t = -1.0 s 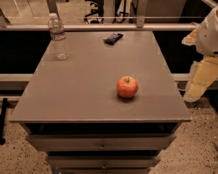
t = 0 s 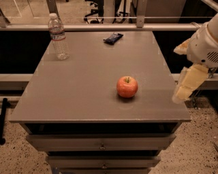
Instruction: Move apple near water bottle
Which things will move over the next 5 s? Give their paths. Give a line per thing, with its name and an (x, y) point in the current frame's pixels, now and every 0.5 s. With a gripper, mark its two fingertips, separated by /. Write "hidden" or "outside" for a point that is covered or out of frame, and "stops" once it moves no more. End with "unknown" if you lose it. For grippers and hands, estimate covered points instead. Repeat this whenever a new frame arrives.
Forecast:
red apple: (127, 87) (127, 87) (127, 87) (127, 87) (127, 87) (126, 76) (125, 74) (121, 72) (112, 62) (97, 51) (82, 49)
robot gripper: (176, 101)/(175, 51) (161, 102)/(161, 57) (145, 104)/(147, 64) (136, 103)/(140, 67) (126, 102)/(132, 70) (122, 86)/(127, 67) (121, 85)/(126, 66) (117, 82)/(122, 63) (108, 72)/(113, 54) (92, 60)/(98, 45) (77, 56)/(83, 43)

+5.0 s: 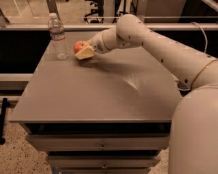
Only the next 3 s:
red apple: (82, 49) (78, 48) (77, 48) (78, 48) stops
robot gripper: (77, 56)/(83, 43) (73, 56)/(80, 42) (72, 55)/(79, 42) (73, 55)/(80, 42) (76, 57)/(86, 41) (81, 60)/(95, 39) (87, 63)/(104, 37)

